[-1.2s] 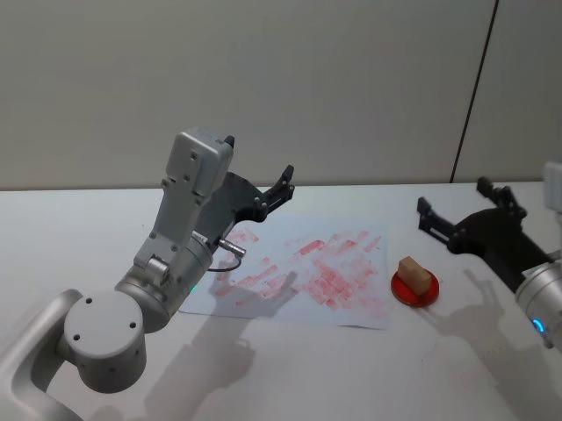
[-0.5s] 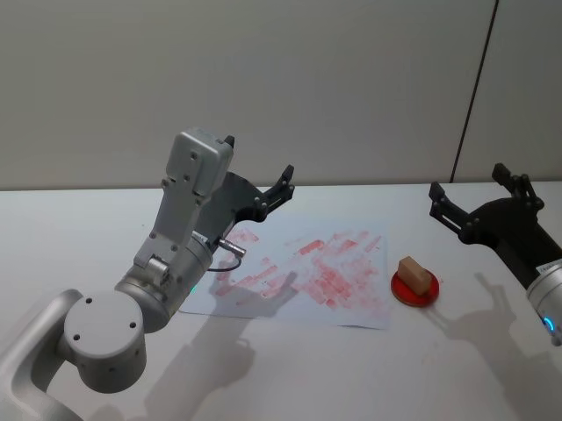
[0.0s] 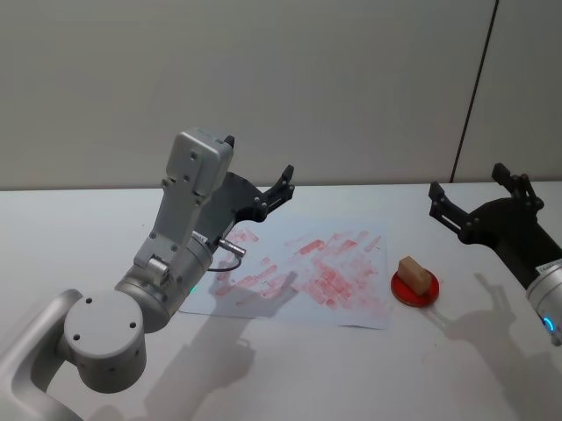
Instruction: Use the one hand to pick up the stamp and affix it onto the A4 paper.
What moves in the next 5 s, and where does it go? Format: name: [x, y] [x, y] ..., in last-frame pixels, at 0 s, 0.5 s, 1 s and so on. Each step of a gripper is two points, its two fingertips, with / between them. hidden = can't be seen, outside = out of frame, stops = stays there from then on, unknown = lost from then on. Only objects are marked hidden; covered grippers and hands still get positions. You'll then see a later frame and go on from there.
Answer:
wooden stamp: [414, 275] [414, 275] [414, 275] [414, 275] [414, 275] [414, 275] [412, 274] [410, 273] [374, 267] [338, 261] [315, 263]
robot's right gripper: [436, 188]/[495, 170] [444, 202]/[503, 185] [445, 246]/[499, 226] [419, 273]/[468, 251] [399, 280]/[445, 256] [391, 281]/[428, 260] [399, 275]/[415, 266] [400, 269]/[410, 263] [358, 226]/[368, 220] [315, 236]/[324, 230] [305, 268]/[314, 262]

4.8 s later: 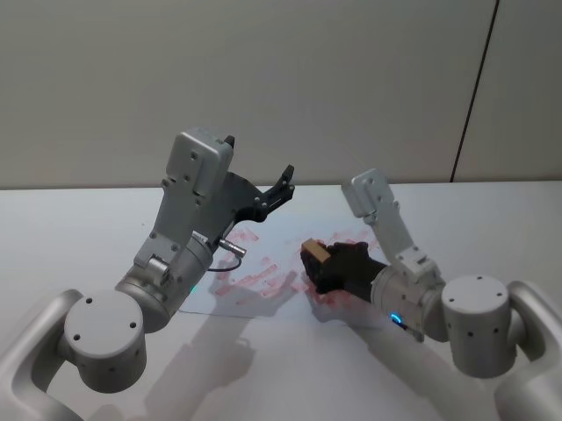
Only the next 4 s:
wooden stamp: [316, 257] [314, 273] [313, 258] [345, 214] [401, 217] [423, 241] [422, 258] [416, 268] [412, 274]
robot's right gripper: [306, 257]/[316, 251] [305, 278]/[314, 272] [303, 255]/[312, 249] [328, 203]/[339, 198] [396, 213]/[407, 209] [414, 240]/[425, 235] [412, 256]/[423, 251] [401, 264]/[412, 259] [386, 271]/[416, 255]

